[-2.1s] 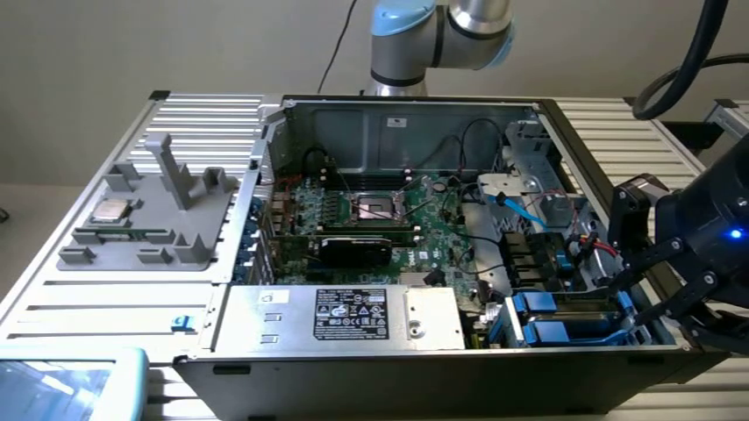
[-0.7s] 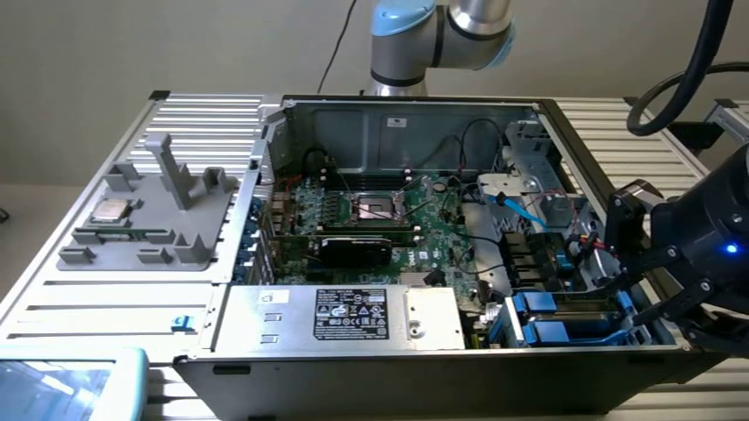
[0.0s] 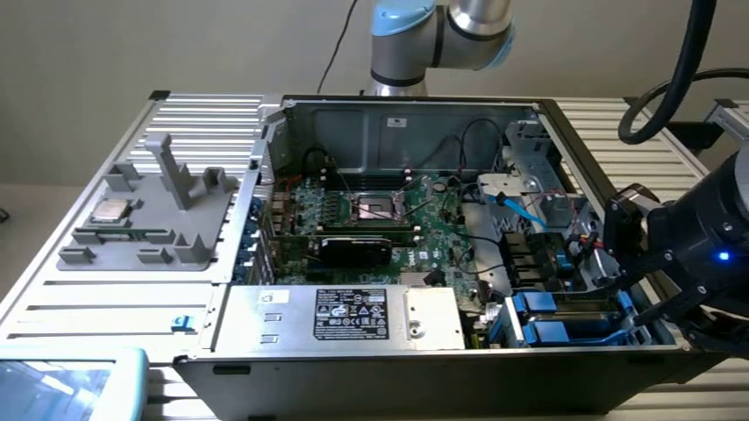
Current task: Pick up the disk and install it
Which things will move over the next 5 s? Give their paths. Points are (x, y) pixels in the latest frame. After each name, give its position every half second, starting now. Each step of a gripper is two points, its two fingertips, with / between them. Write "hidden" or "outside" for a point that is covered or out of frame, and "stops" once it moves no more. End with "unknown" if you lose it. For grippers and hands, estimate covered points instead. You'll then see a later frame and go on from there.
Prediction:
gripper: (646, 314)/(619, 286) (643, 315)/(616, 287) (637, 311)/(610, 284) (632, 305)/(606, 279) stops

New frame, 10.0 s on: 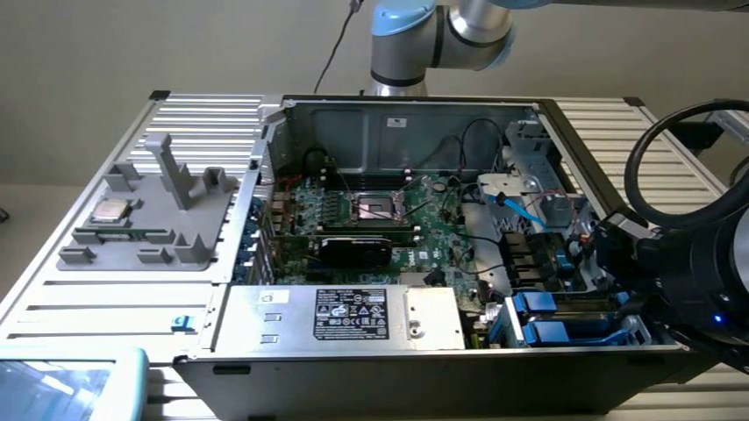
gripper: (629, 302)/(612, 285) (628, 299)/(611, 283) (627, 297)/(612, 283) (623, 294)/(615, 286) (622, 293)/(617, 288) (622, 293)/(617, 288) (623, 296)/(617, 291) (626, 311)/(621, 306) (627, 316)/(621, 311) (631, 312)/(626, 307) (637, 311)/(631, 305)

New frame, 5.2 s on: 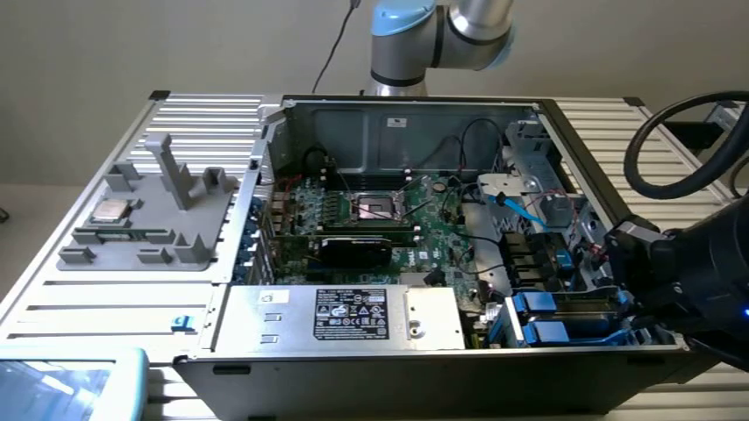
gripper: (639, 314)/(633, 309) (645, 330)/(639, 325) (646, 331)/(639, 326) (645, 332)/(638, 327) (644, 333)/(638, 328) (645, 334)/(639, 328) (646, 331)/(640, 325) (646, 332)/(640, 327) (651, 343)/(644, 337) (649, 339)/(642, 334) (644, 332)/(638, 327)

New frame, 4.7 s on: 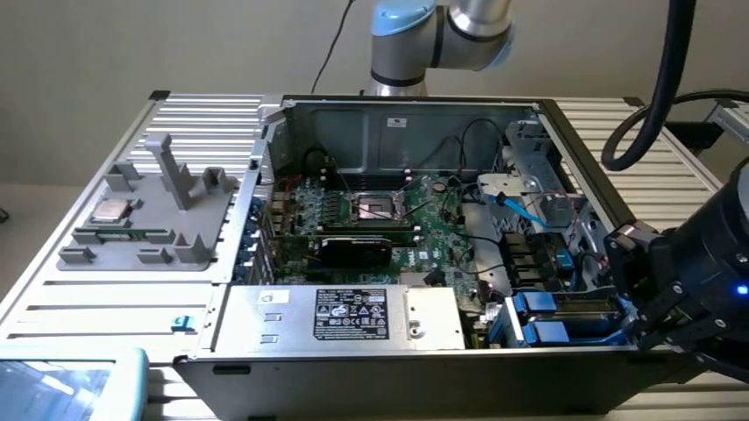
gripper: (647, 336)/(641, 331) (643, 330)/(636, 324) (637, 323)/(631, 318) (639, 327)/(633, 322) (644, 334)/(637, 329) (644, 334)/(637, 329) (646, 338)/(639, 333) (650, 344)/(642, 339) (649, 343)/(642, 337) (648, 340)/(640, 335) (644, 335)/(637, 330)

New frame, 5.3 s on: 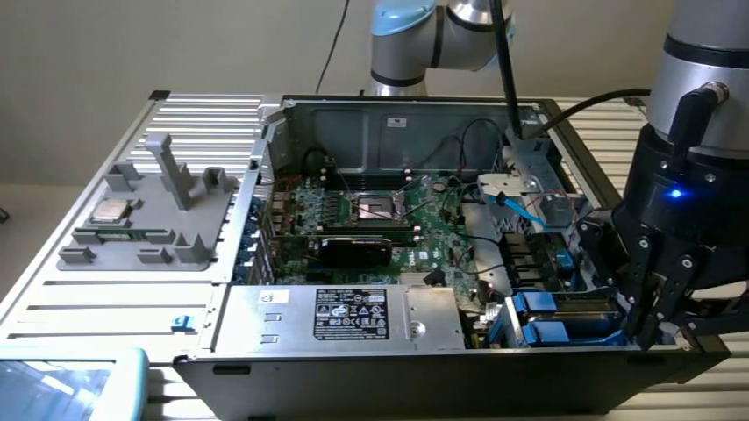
gripper: (646, 337)/(639, 332) (655, 345)/(647, 341) (658, 348)/(649, 343) (654, 347)/(646, 343) (650, 348)/(642, 343) (654, 353)/(646, 348) (656, 353)/(647, 349) (651, 345)/(643, 341) (646, 337)/(638, 333) (641, 329)/(633, 325) (643, 329)/(635, 325)

